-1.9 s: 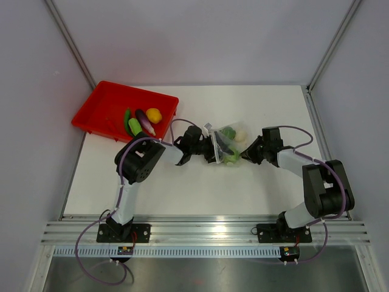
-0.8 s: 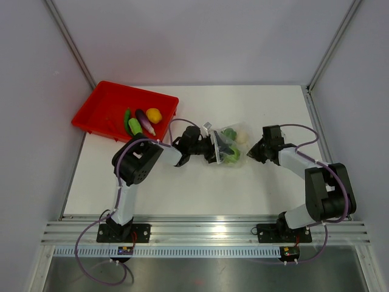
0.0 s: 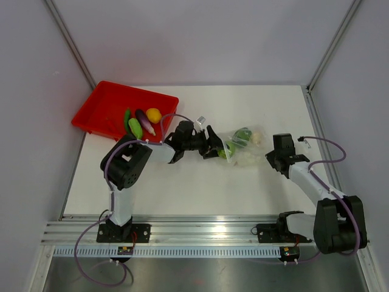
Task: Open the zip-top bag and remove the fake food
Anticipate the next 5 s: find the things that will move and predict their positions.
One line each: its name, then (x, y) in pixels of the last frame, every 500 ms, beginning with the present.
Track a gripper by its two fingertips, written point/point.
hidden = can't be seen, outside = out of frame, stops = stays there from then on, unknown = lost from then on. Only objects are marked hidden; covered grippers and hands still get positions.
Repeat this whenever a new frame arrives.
light green toy cabbage: (227, 150) (215, 146) (201, 137) (178, 125) (153, 117) (132, 112) (130, 114) (124, 112) (121, 111) (117, 111) (115, 111)
dark green toy chili: (127, 122) (127, 122) (127, 122) hidden hidden (127, 122) (127, 122) hidden hidden hidden (115, 124)
robot's left gripper: (222, 154)/(229, 147) (214, 152)/(221, 145) (195, 142)/(202, 134) (172, 132)/(180, 123) (149, 115)/(155, 103) (129, 120)/(135, 108) (129, 123)/(132, 109) (129, 130)/(134, 113) (128, 121)/(133, 106) (159, 125)/(167, 112) (175, 139)/(184, 129)

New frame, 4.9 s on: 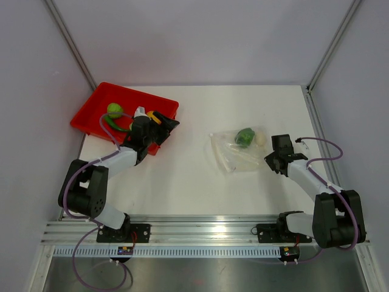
green toy bell pepper: (245, 137) (245, 137) (244, 137) (241, 136) (239, 135) (238, 135) (238, 135) (241, 136) stops
cream egg-shaped toy food: (260, 139) (260, 139) (259, 138) (256, 138) (253, 137) (252, 138) (253, 139) (256, 139) hidden hidden hidden
robot's left gripper: (170, 133)/(178, 122) (186, 144)/(195, 136) (202, 155)/(207, 150) (213, 156)/(219, 151) (219, 147)/(225, 143) (212, 148)/(219, 143) (209, 146)/(217, 144) (218, 144)/(225, 146) (217, 142)/(226, 146) (208, 140)/(214, 141) (183, 129)/(183, 129)
robot's right gripper: (270, 162)/(270, 162) (269, 162)/(269, 162) (270, 160)/(270, 160) (266, 157)/(266, 157) (257, 152)/(262, 157) (258, 144)/(267, 152) (256, 121)/(266, 129) (247, 127)/(256, 135) stops

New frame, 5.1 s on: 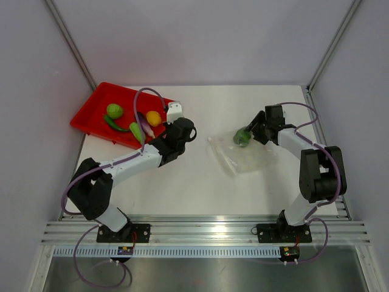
green toy bell pepper: (243, 137) (243, 137) (243, 137) (242, 136) (241, 136) (237, 134) (232, 133) stops
robot's left gripper: (179, 128)/(179, 128) (179, 130)/(179, 130) (200, 143)/(200, 143) (217, 161)/(217, 161) (227, 150)/(227, 150) (224, 147)/(224, 147) (223, 148)/(223, 148) (220, 146)/(221, 147) (217, 145)/(218, 145) (217, 143)/(219, 144) (221, 149)/(222, 150)
robot's right gripper: (246, 130)/(254, 137) (245, 130)/(254, 138) (245, 130)/(254, 138) (244, 130)/(252, 137) (243, 130)/(251, 137) (238, 129)/(246, 136) (231, 129)/(239, 135) (229, 132)/(234, 136) (231, 136)/(238, 141) (239, 131)/(249, 136) (239, 123)/(248, 128)

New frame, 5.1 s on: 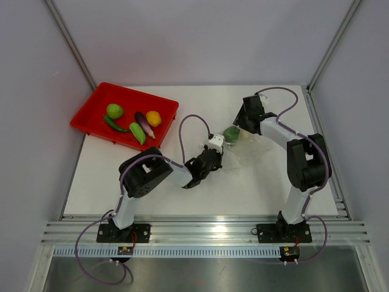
clear zip-top bag: (244, 148) (241, 147) (241, 150) (242, 150) (240, 151) (240, 150) (240, 149) (241, 148) (244, 147) (250, 147) (255, 148)
green toy bell pepper: (231, 135) (230, 135) (230, 143) (230, 145) (231, 147) hidden hidden hidden hidden hidden hidden
cream egg-shaped toy food: (246, 134) (244, 132) hidden hidden hidden hidden hidden hidden hidden hidden (263, 134)
robot's left gripper: (221, 151)/(222, 151) (220, 150)/(222, 150) (216, 148)/(223, 150) (216, 152)/(224, 154) (226, 153)/(237, 157) (221, 151)/(237, 157) (221, 148)/(238, 153) (222, 147)/(239, 153) (221, 146)/(235, 151) stops
robot's right gripper: (237, 123)/(246, 128) (230, 123)/(239, 126) (229, 131)/(237, 134) (229, 134)/(236, 137) (228, 135)/(236, 138) (228, 136)/(235, 138) (227, 136)/(234, 139) (227, 136)/(234, 139) (230, 136)/(232, 137) (239, 135)/(239, 135) (246, 133)/(246, 133)

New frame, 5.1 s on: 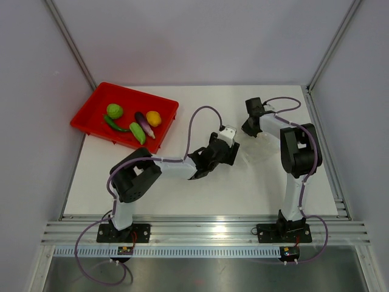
clear zip-top bag: (255, 148) (255, 151) (251, 153) (249, 154) (249, 154) (249, 154) (249, 153) (250, 153) (251, 153) (252, 152) (250, 146)
robot's left gripper: (221, 146)/(234, 152) (211, 142)/(225, 148) (181, 132)/(197, 134) (154, 123)/(170, 120) (139, 131)/(153, 124) (135, 135)/(149, 127) (146, 130)/(163, 122) (178, 136)/(194, 135) (215, 159)/(231, 164) (211, 158)/(227, 161) (213, 163)/(228, 166)
robot's right gripper: (247, 133)/(247, 133) (253, 136)/(253, 136) (252, 133)/(253, 134) (247, 132)/(248, 133) (245, 132)/(246, 133) (244, 131)/(245, 132) (244, 130)/(246, 131) (252, 128)/(255, 130) (258, 129)/(267, 136) (259, 131)/(269, 137) (264, 134)/(264, 134)

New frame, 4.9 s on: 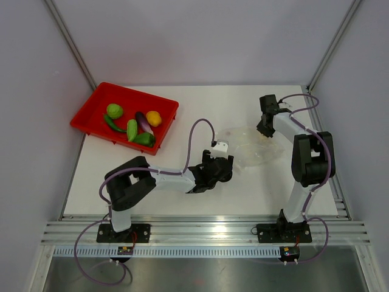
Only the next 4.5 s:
cream egg-shaped toy food: (265, 135) (266, 135) (269, 131) hidden hidden (226, 156) (229, 158) (239, 158) (246, 159) (239, 161)
robot's left gripper: (213, 162)/(227, 166) (213, 161)/(227, 164) (209, 160)/(224, 162) (208, 159)/(222, 160) (208, 159)/(222, 161) (208, 159)/(222, 161) (207, 159)/(221, 160) (206, 160)/(218, 163) (214, 163)/(225, 167) (221, 157)/(233, 163)
robot's right gripper: (263, 133)/(265, 134) (265, 134)/(265, 134) (266, 126)/(266, 126) (266, 124)/(266, 124) (261, 124)/(261, 124) (254, 128)/(254, 128) (255, 134)/(255, 134) (259, 137)/(259, 137) (258, 138)/(258, 138) (255, 137)/(256, 138)

